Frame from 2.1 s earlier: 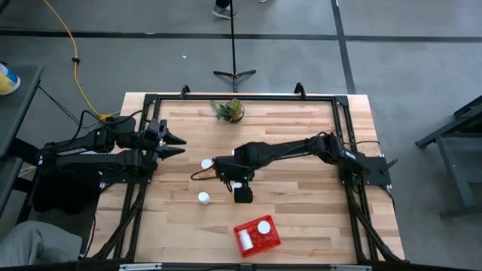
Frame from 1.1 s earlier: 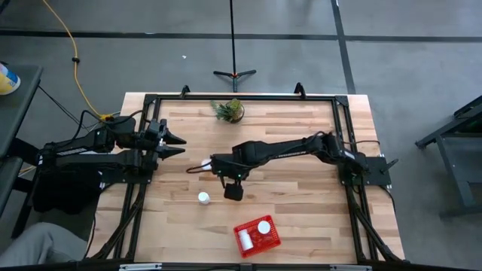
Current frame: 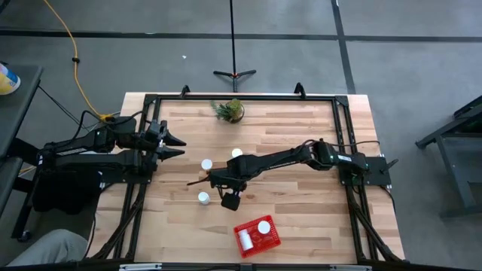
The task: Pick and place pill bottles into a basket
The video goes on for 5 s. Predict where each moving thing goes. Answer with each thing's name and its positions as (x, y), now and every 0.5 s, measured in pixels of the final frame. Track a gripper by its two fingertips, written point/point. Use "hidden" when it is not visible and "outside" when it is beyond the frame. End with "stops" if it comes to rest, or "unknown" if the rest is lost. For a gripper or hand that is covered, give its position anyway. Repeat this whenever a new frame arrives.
robot's right gripper: (231, 199)/(236, 186) (233, 203)/(238, 190) (231, 200)/(234, 192) (231, 200)/(234, 192) (231, 192)/(234, 183) (246, 215)/(249, 205) (249, 236)/(253, 226) (249, 243)/(254, 233) (253, 249)/(258, 239) (258, 246)/(263, 237) (263, 247)/(269, 238)

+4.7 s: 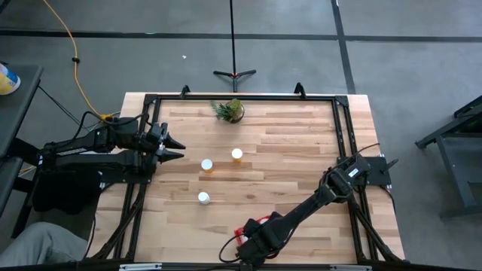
robot's right gripper: (263, 247)/(268, 238) (264, 246)/(270, 236) (266, 248)/(273, 236) (268, 243)/(276, 230) (261, 242)/(268, 228) (243, 223)/(249, 210) (234, 207)/(238, 192) (231, 190)/(234, 176) (232, 166)/(236, 153) (229, 155)/(234, 143) (231, 161)/(238, 149)

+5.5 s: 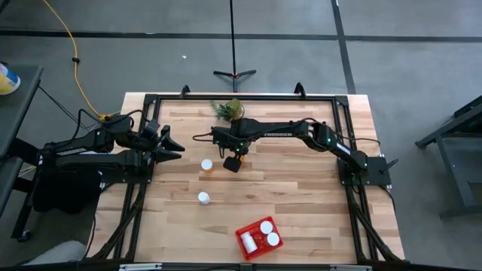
robot's right gripper: (234, 163)/(240, 150) (241, 170)/(243, 156) (249, 161)/(244, 147) (246, 163)/(237, 151) (241, 165)/(232, 152) (243, 166)/(235, 153) (244, 167)/(237, 155) (243, 167)/(239, 159) (249, 165)/(246, 158) (259, 170)/(256, 163) (254, 189)/(252, 181)

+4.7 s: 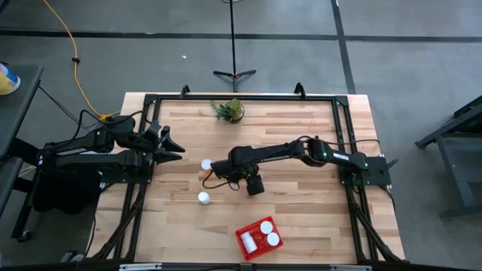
orange pill bottle with white cap: hidden hidden (232, 197) (255, 218) (257, 225) (259, 232) (260, 237) stops
robot's right gripper: (256, 177)/(254, 169) (250, 195)/(249, 187) (231, 215)/(234, 209) (252, 226)/(257, 220) (256, 234)/(263, 229) (263, 239)/(270, 235) (255, 245)/(262, 241) (259, 250)/(266, 246) (256, 249)/(265, 243) (259, 246)/(269, 239) (259, 246)/(268, 239)

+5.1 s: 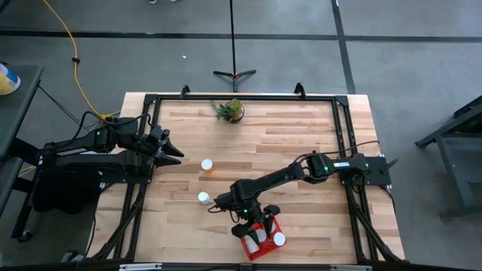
robot's left gripper: (184, 156)/(181, 164) (184, 156)/(181, 164) (184, 156)/(181, 164) (184, 156)/(181, 163) (186, 146)/(184, 153) (187, 140)/(185, 147) (185, 142)/(184, 150) (187, 151)/(187, 159) (193, 156)/(195, 163) (201, 150)/(203, 165) (201, 155)/(202, 170)
robot's right gripper: (259, 246)/(268, 239) (256, 244)/(265, 238) (234, 224)/(241, 217) (220, 207)/(223, 197) (214, 196)/(214, 184) (214, 185)/(213, 173) (218, 159)/(219, 146) (232, 128)/(237, 114) (245, 132)/(249, 118) (251, 134)/(254, 120) (253, 136)/(256, 122)

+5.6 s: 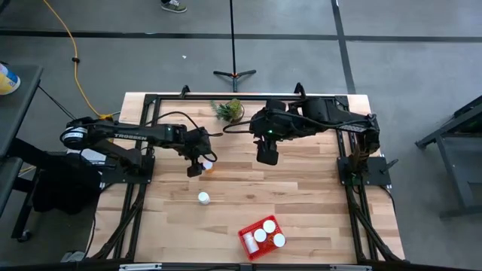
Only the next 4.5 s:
orange pill bottle with white cap: (207, 166) (207, 166) (208, 166) (208, 166) (208, 167) (211, 169) (221, 174) (232, 195) (242, 217) (242, 228)
robot's left gripper: (204, 154)/(205, 169) (206, 155)/(207, 170) (209, 161)/(209, 176) (209, 159)/(210, 174) (210, 161)/(210, 173) (213, 164)/(213, 174) (224, 169)/(223, 180) (234, 189)/(233, 201) (248, 215)/(245, 228) (247, 226)/(244, 239)
robot's right gripper: (255, 141)/(258, 127) (256, 141)/(258, 127) (256, 141)/(259, 127) (257, 141)/(260, 127) (258, 141)/(260, 128) (259, 141)/(262, 127) (271, 97)/(279, 83) (285, 79)/(292, 65) (283, 86)/(289, 73) (281, 97)/(288, 84)

